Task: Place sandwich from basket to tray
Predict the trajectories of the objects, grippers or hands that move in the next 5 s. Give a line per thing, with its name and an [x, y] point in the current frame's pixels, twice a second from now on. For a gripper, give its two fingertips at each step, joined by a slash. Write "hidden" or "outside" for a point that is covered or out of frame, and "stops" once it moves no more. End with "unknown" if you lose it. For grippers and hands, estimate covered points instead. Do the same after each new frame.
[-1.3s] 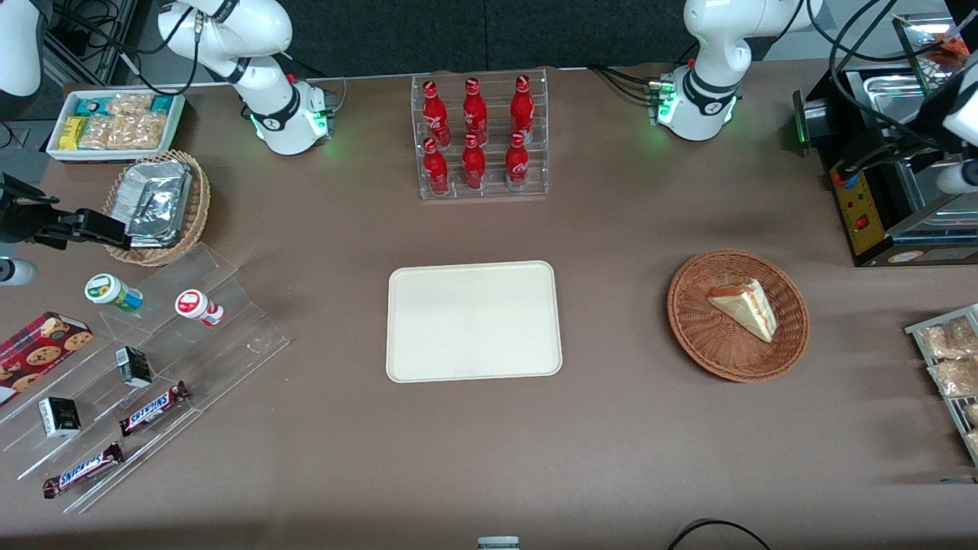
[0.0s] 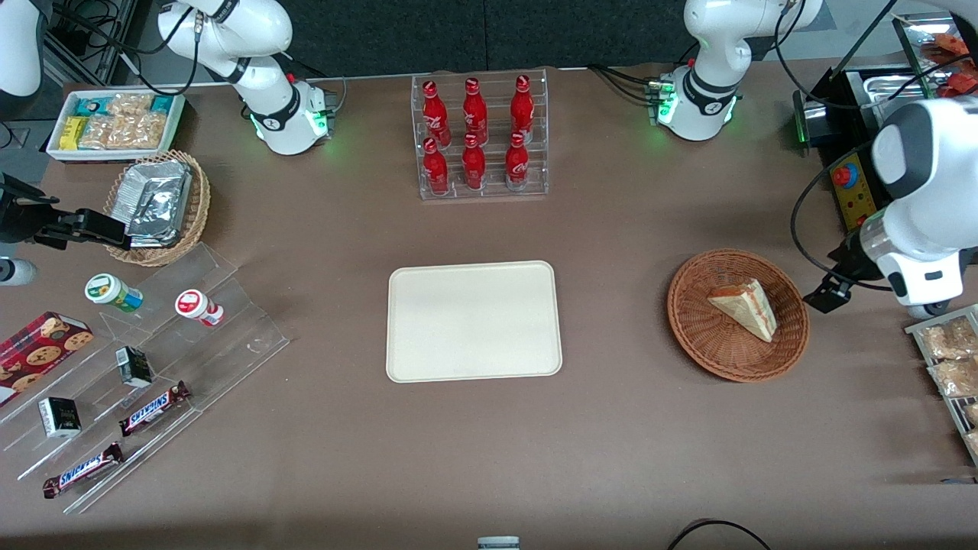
triangular sandwich: [746, 309] [746, 309] [746, 309] [746, 309] [746, 309] [746, 309] [735, 303] [655, 286] [554, 299] [501, 314] [492, 322]
gripper: [810, 300]/[832, 260] [777, 308]/[793, 271] [768, 309]/[783, 274] [758, 310]/[772, 276] [745, 313]/[759, 280] [739, 311]/[750, 287] [735, 295]/[739, 288] [650, 267]/[657, 261] [541, 266]/[550, 263] [495, 286]/[503, 284] [484, 297]/[497, 295]

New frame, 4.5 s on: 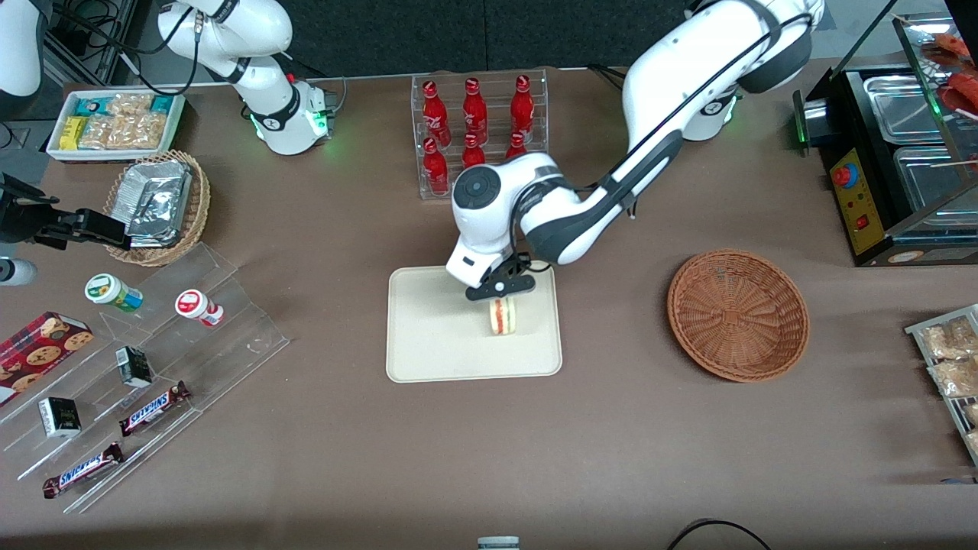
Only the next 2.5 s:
gripper: [497, 285]/[504, 283] [485, 297]/[497, 294] [487, 301]/[529, 288] [585, 268]/[634, 241] [702, 211]/[762, 185] [845, 131]/[916, 115]

